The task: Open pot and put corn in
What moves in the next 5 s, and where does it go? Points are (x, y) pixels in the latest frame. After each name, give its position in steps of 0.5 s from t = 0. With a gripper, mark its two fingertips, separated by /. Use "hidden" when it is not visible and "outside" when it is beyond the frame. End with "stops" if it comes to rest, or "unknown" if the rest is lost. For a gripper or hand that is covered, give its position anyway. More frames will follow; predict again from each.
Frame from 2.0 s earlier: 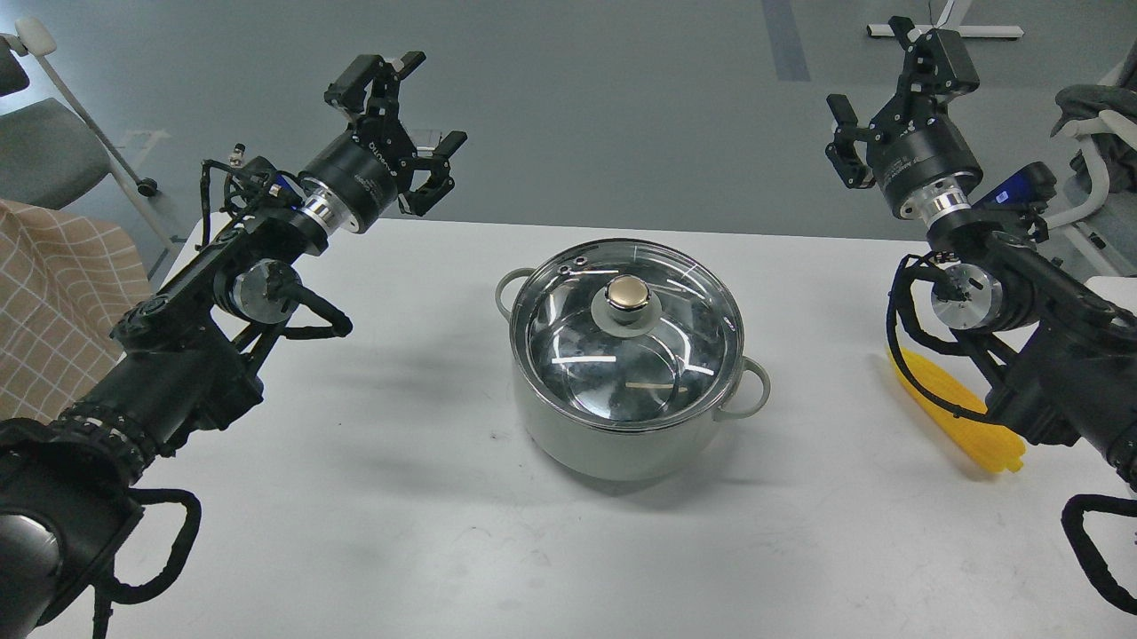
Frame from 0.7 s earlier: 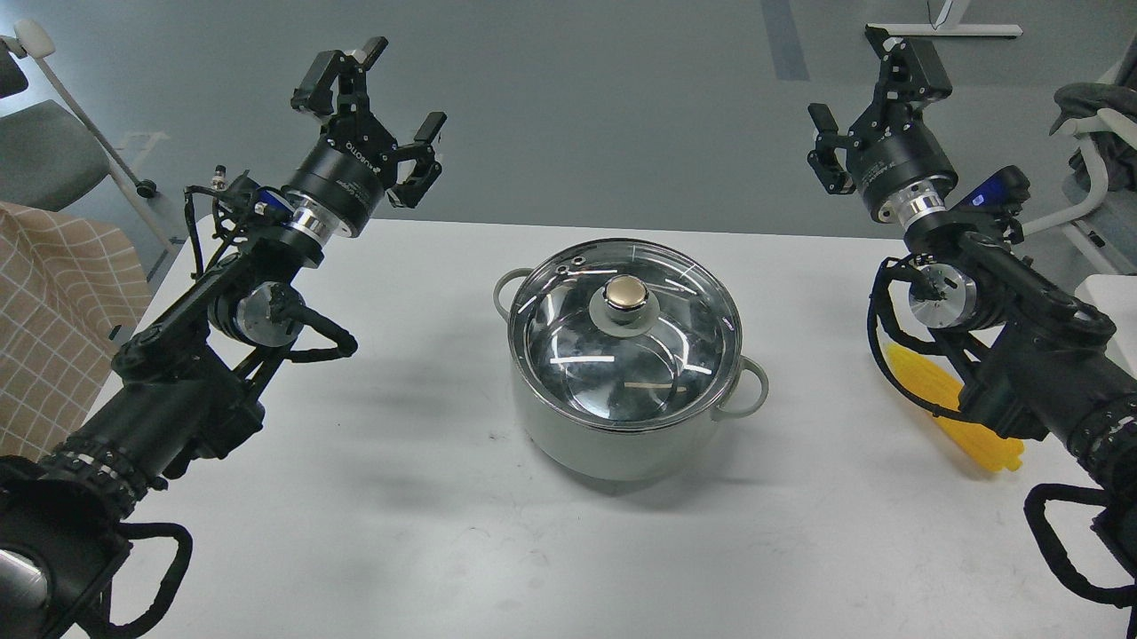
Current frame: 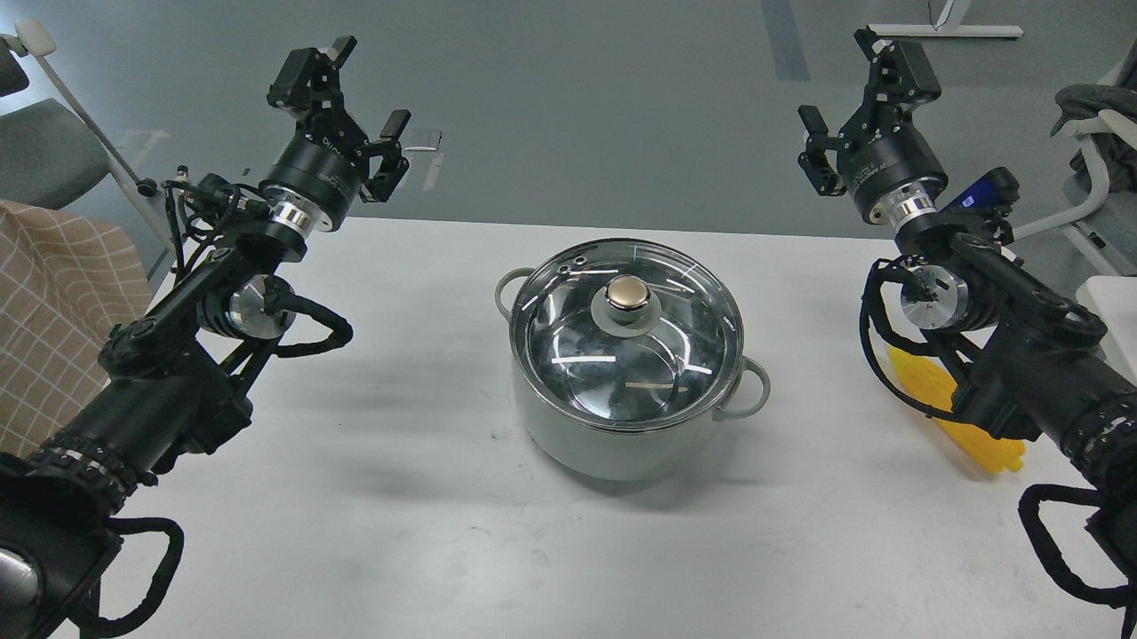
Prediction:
glass pot lid with gold knob: (625, 334) (625, 334) (625, 334) (625, 334) (625, 334) (625, 334) (625, 334) (625, 328) (555, 307) (424, 276) (326, 286)
robot's left gripper: (347, 44)/(401, 111) outside/(442, 34) (626, 95)/(587, 86) (666, 285)/(628, 217) (657, 313)/(620, 256) (643, 319)/(607, 267) (644, 321)/(609, 273) (634, 302)/(625, 289) (637, 254)/(628, 239) (427, 186)/(415, 170) (312, 263)/(299, 252)
robot's right gripper: (856, 39)/(804, 109) (907, 42)/(851, 112) (947, 58)/(890, 127) (951, 72)/(894, 140) (945, 81)/(889, 148) (943, 81)/(887, 148) (944, 83)/(888, 149) (944, 82)/(888, 149) (944, 84)/(889, 151) stops

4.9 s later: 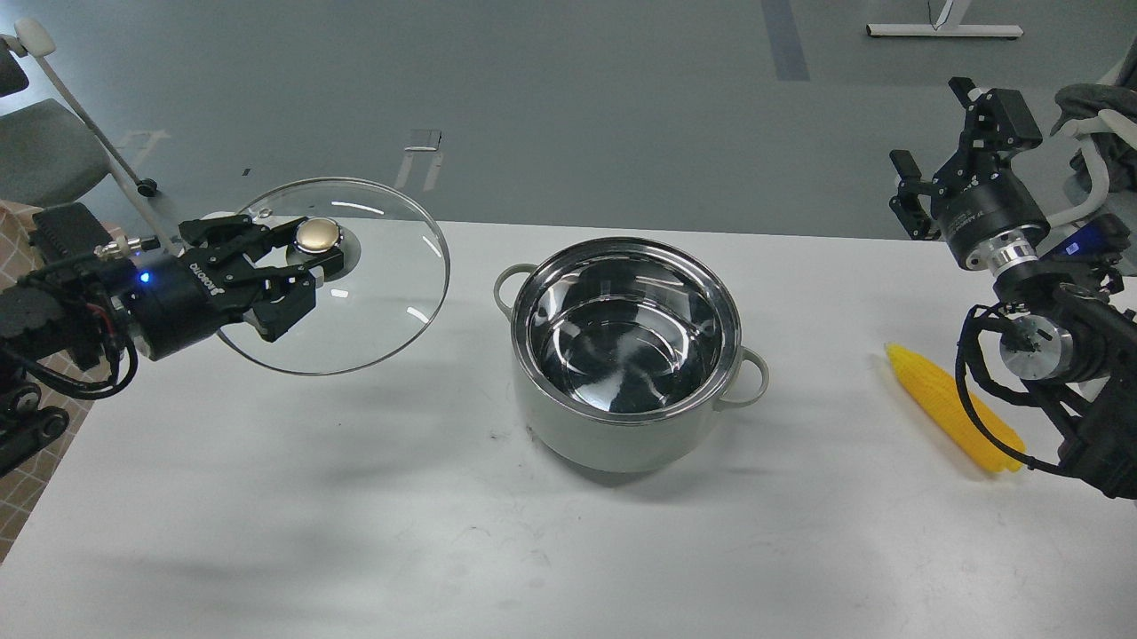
glass pot lid with gold knob: (330, 275) (307, 333) (290, 380) (296, 385) (302, 391) stops
robot's left gripper: (328, 254)/(315, 242) (278, 324)/(264, 316) (292, 356)/(277, 349) (311, 367)/(290, 357) (317, 376)/(276, 356) (305, 349)/(250, 329) (283, 135)/(258, 164) outside/(258, 12) outside/(265, 9) stops
robot's right gripper: (950, 87)/(894, 153) (949, 97)/(894, 163) (949, 103)/(894, 168) (949, 106)/(894, 171) (948, 106)/(894, 171) (957, 96)/(902, 162) (959, 76)/(944, 142) (967, 215)/(1023, 218) (960, 365)/(1021, 336) (931, 407)/(986, 384) (929, 416)/(936, 412)

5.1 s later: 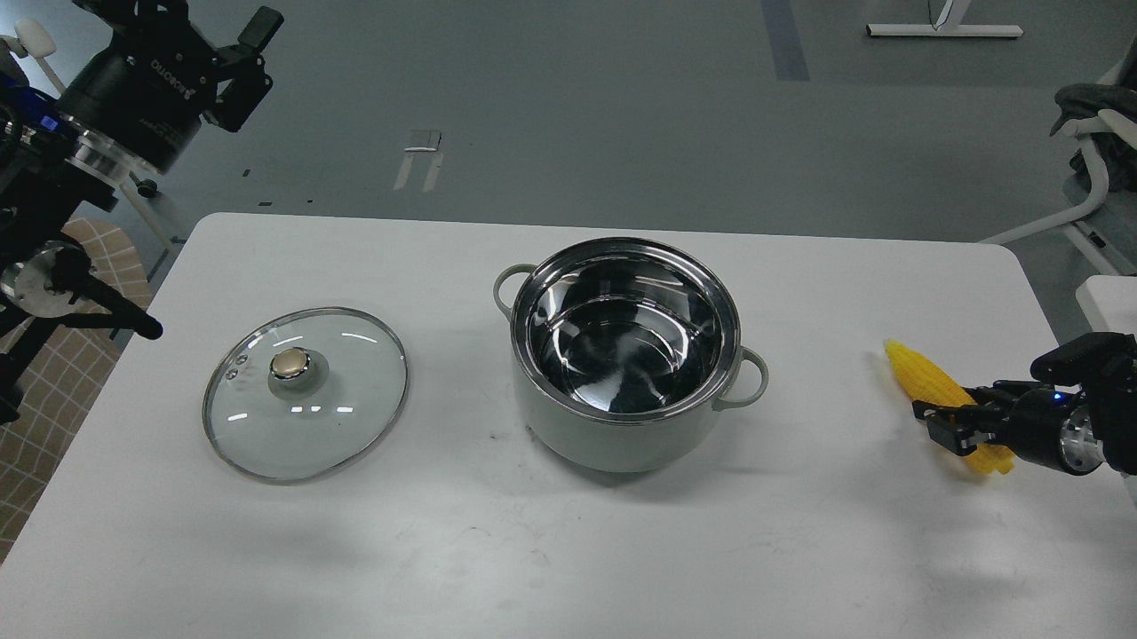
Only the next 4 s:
yellow corn cob: (950, 406) (945, 252) (743, 206) (663, 282) (641, 313) (637, 328) (624, 357) stops
robot's left gripper: outside/(268, 10) outside/(269, 8) outside/(275, 10) outside/(277, 8) outside/(279, 7) outside/(280, 9) outside/(282, 15) outside/(281, 34) (332, 56)/(383, 127)
robot's right gripper: (929, 411)/(931, 411) (921, 262)/(923, 261) (738, 217)/(741, 214) (641, 308)/(646, 298) (629, 336)/(639, 317) (628, 356)/(653, 305) (616, 287)/(657, 240) (720, 37)/(763, 64) (796, 51)/(775, 120)

